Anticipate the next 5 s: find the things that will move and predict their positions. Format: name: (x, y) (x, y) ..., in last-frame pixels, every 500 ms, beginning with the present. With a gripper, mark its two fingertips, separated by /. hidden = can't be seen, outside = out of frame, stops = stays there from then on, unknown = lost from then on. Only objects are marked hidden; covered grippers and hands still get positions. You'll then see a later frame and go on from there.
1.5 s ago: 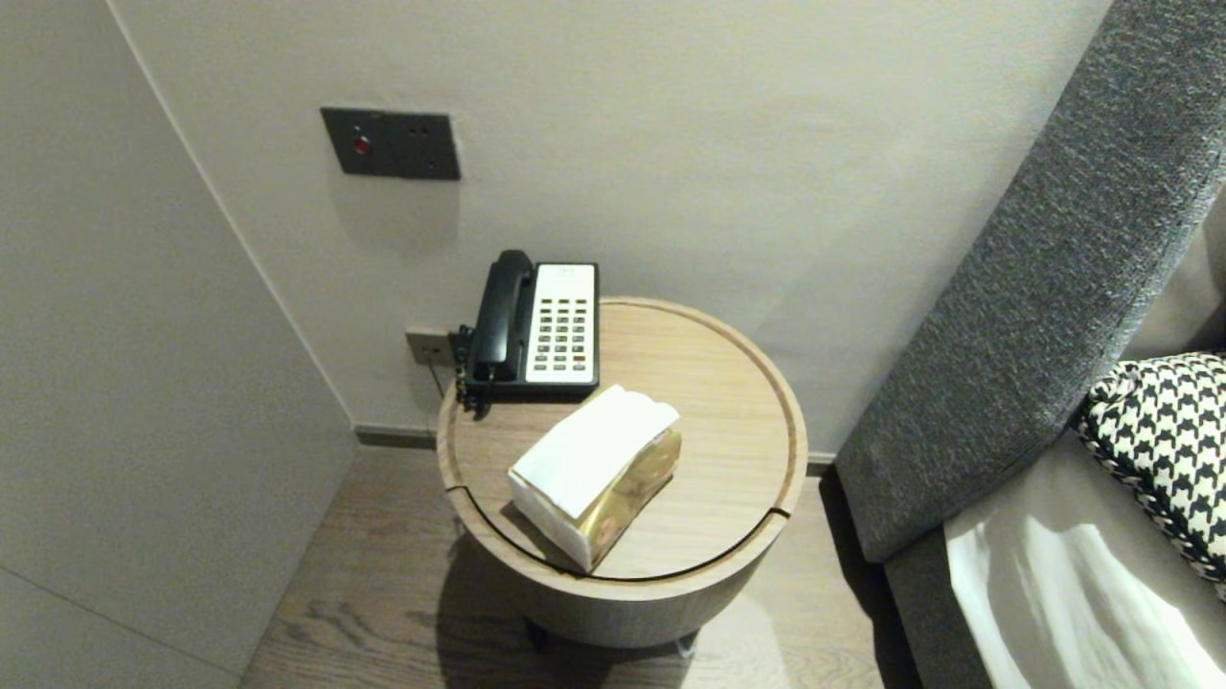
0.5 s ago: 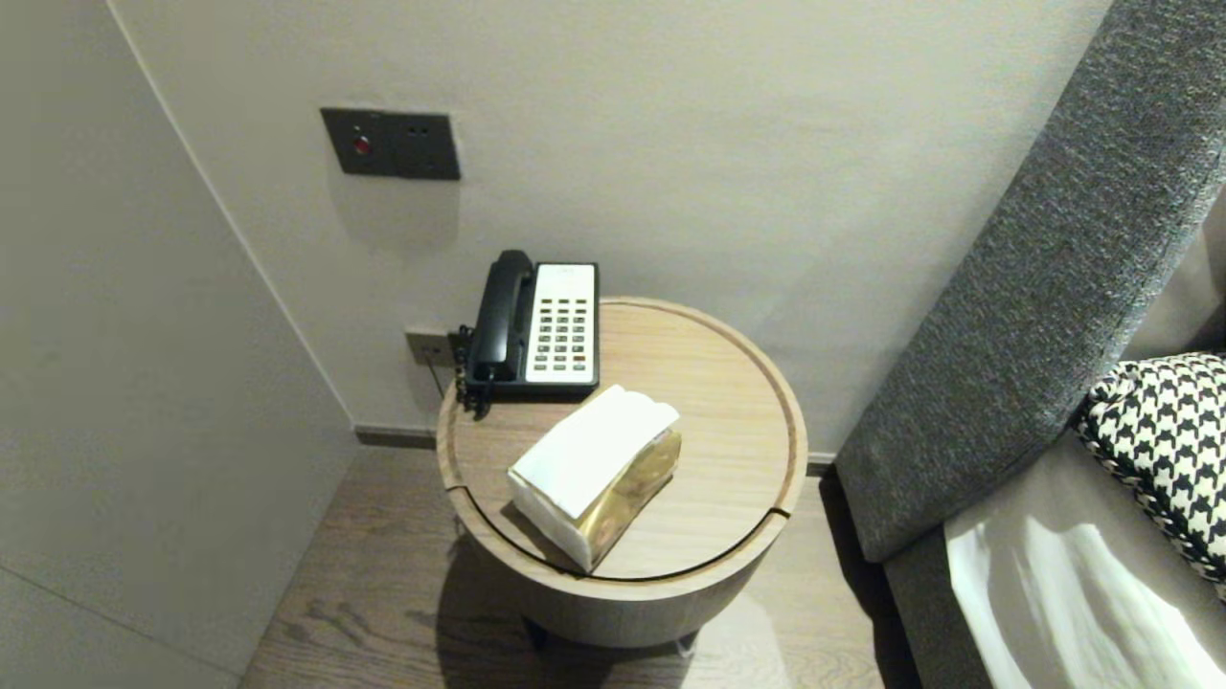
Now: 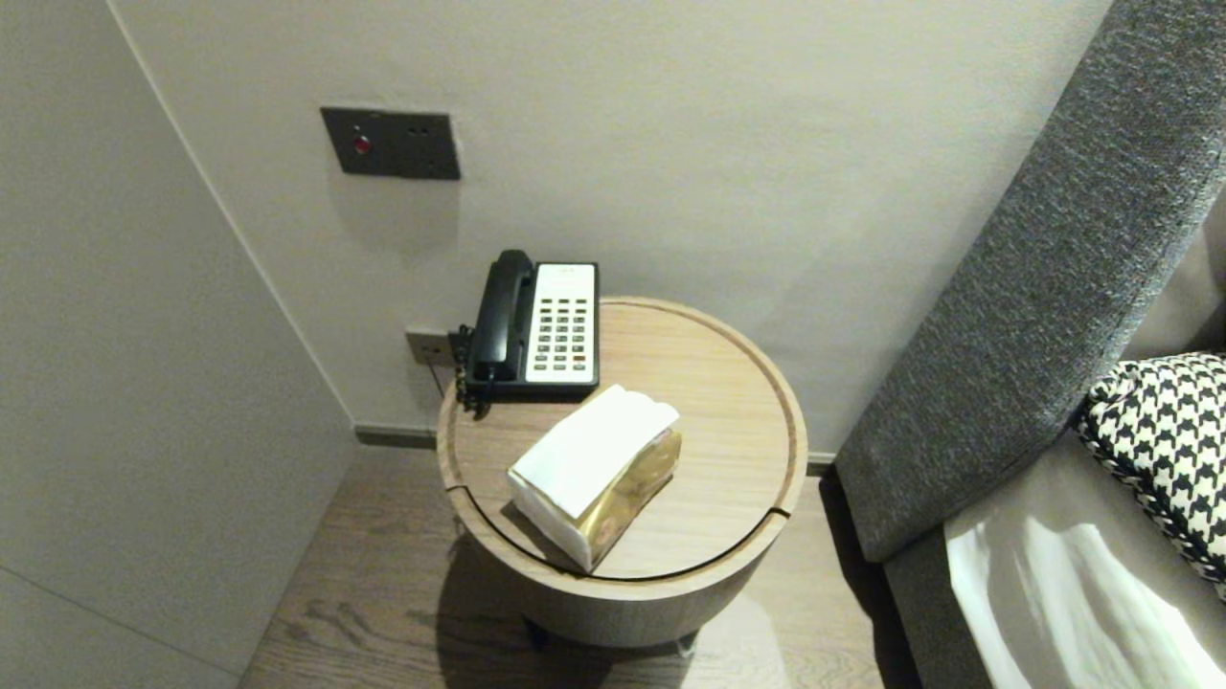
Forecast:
curved wooden drawer: (617, 509) (617, 509) (617, 509) (617, 509) (617, 509) (617, 509) (617, 509) (617, 516) (617, 533) (614, 569) (612, 606)
robot's right gripper: outside outside outside (1101, 381)/(1104, 383) (843, 416)/(846, 417) (760, 496)/(763, 496) (735, 524)/(738, 524) (742, 545)/(745, 545) (751, 563)/(754, 563) (751, 580)/(754, 580) (752, 621)/(755, 621)

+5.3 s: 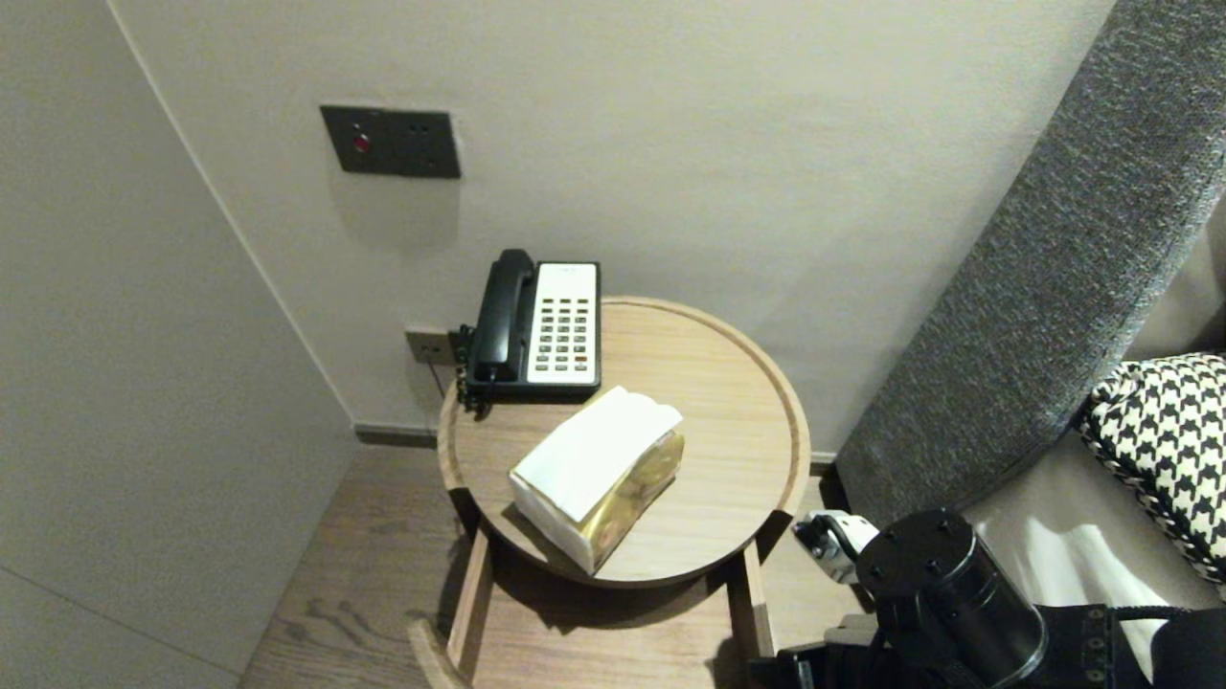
curved wooden drawer: (611, 630) (610, 648) (609, 662) stops
robot's right gripper: (760, 665)/(763, 665) outside outside (787, 584)/(790, 584) (728, 457)/(731, 458) (656, 391)/(697, 422) (621, 426)/(705, 467) (582, 456)/(677, 484) (546, 451)/(647, 475) (545, 452)/(648, 465) (552, 424)/(651, 432)

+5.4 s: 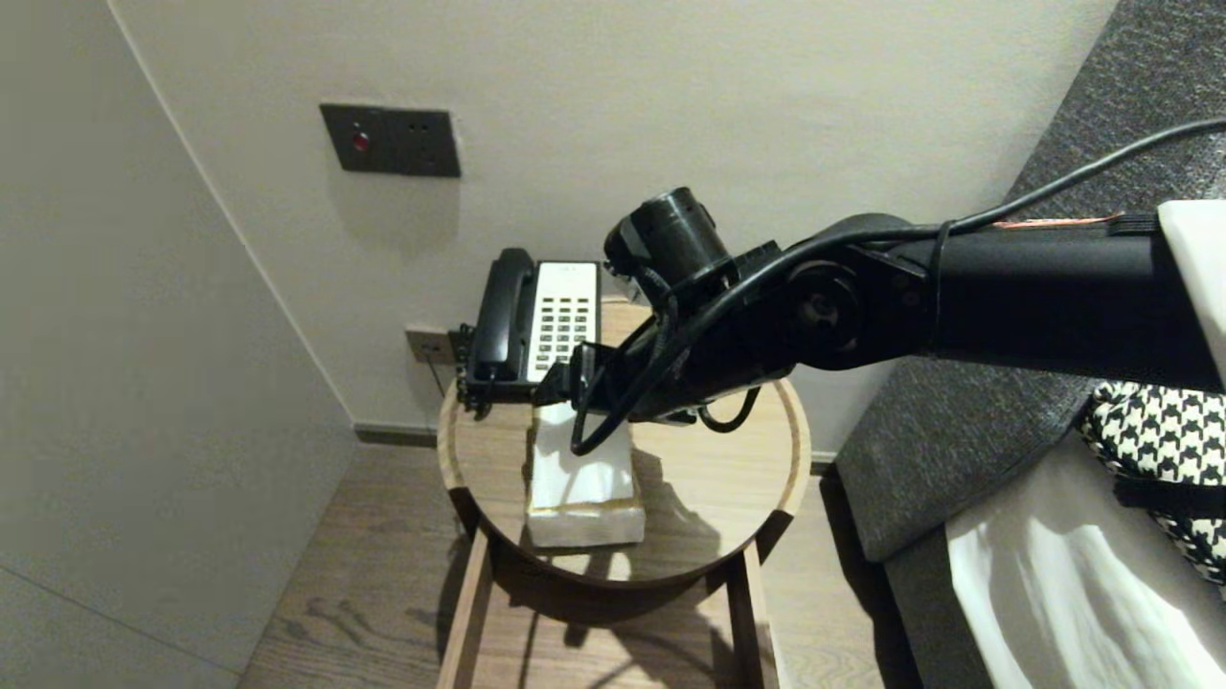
white and gold tissue pack: (584, 467) (584, 467) (581, 466) (580, 462) (578, 464) (588, 456) (610, 450) (672, 480) (705, 531) (708, 597) (671, 650)
robot's right gripper: (536, 400)/(632, 412) (539, 414)/(637, 414) (517, 440)/(622, 424) (527, 468)/(629, 447) (525, 480)/(623, 457) (550, 470)/(609, 457) (568, 448)/(627, 439) (629, 486)/(691, 474) (667, 534)/(729, 518) (665, 611)/(725, 583) outside/(696, 649)

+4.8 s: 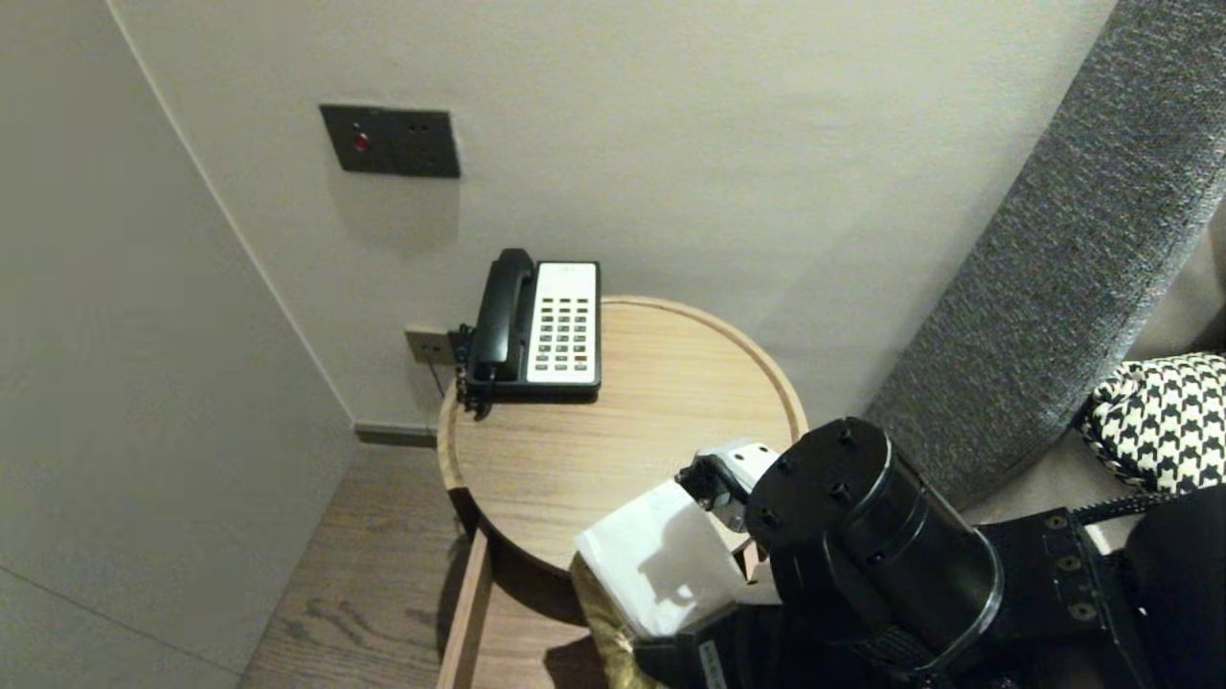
white and gold tissue pack: (693, 632) (638, 676) (590, 685) (578, 681) (571, 668) (575, 667) (582, 681) stops
robot's right gripper: (646, 645)/(706, 611) outside/(669, 682) outside outside outside/(590, 656) outside/(594, 655) outside/(610, 679) outside outside outside/(628, 676) outside/(636, 660)

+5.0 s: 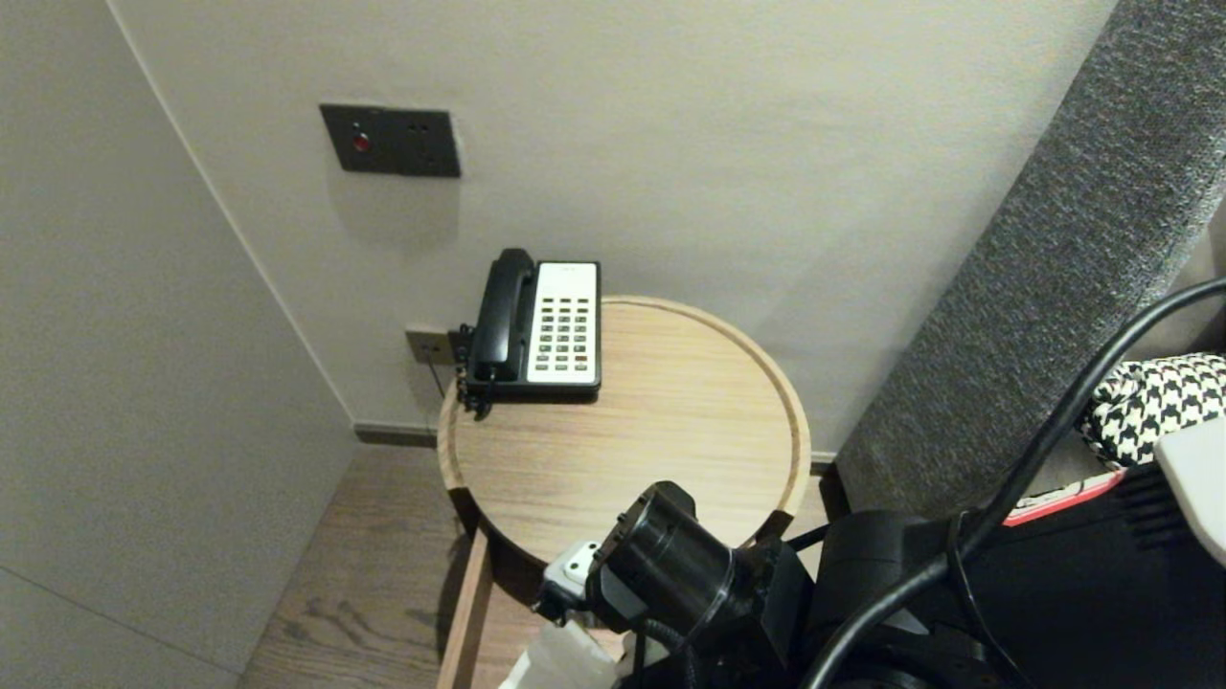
robot's right gripper: outside/(636, 660) outside/(637, 645) outside/(617, 674) (657, 672)/(660, 670) outside outside outside outside outside outside outside

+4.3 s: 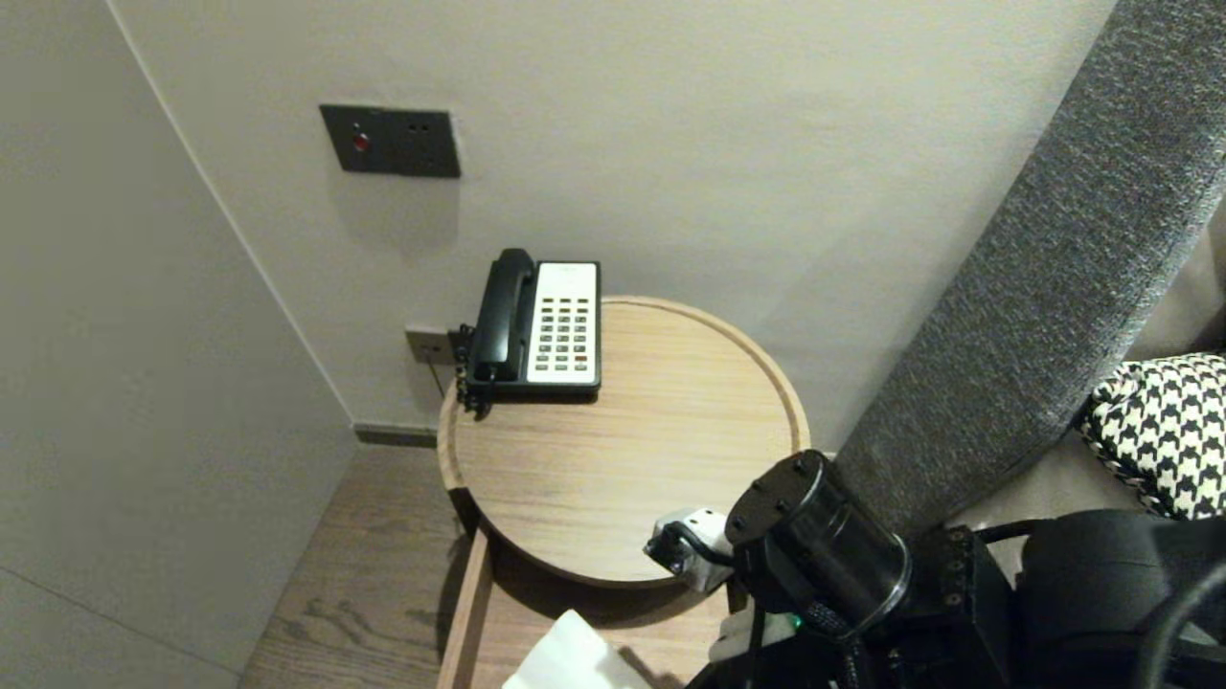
white and gold tissue pack: (594, 685) (594, 685) (594, 685) (594, 685) (594, 684) (594, 681) (597, 660) (600, 623) (603, 570) hidden hidden
curved wooden drawer: (609, 662) (609, 662) (609, 662) (609, 662) (609, 661) (609, 658) (610, 641) (612, 607) (614, 561) (616, 523) (617, 509)
robot's right gripper: outside outside outside outside outside outside outside outside (749, 635)/(752, 634) (738, 593)/(740, 592) (734, 571)/(736, 571)

